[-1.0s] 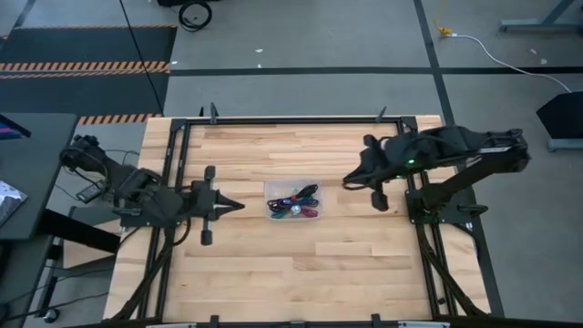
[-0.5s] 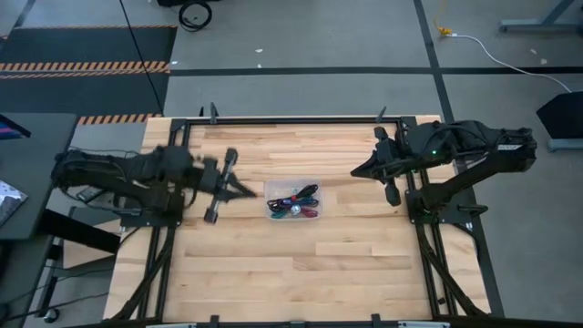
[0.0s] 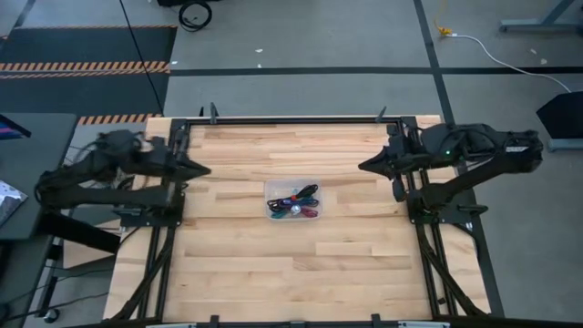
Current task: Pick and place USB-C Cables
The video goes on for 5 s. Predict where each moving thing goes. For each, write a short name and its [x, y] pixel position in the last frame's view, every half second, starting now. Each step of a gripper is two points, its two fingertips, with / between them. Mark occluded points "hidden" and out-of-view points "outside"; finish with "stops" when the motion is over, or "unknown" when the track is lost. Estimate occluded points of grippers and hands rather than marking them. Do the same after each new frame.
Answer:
robot's left gripper: [215, 171]/[215, 171] [215, 179]/[215, 180] [222, 182]/[222, 182] [228, 190]/[227, 191] [229, 192]/[229, 193] stops
robot's right gripper: [358, 167]/[358, 167] [354, 177]/[354, 177] [347, 188]/[347, 188] [344, 194]/[344, 194] [350, 193]/[350, 193] [356, 192]/[356, 192] [358, 190]/[358, 190] [357, 193]/[357, 193] [359, 190]/[359, 190] stops

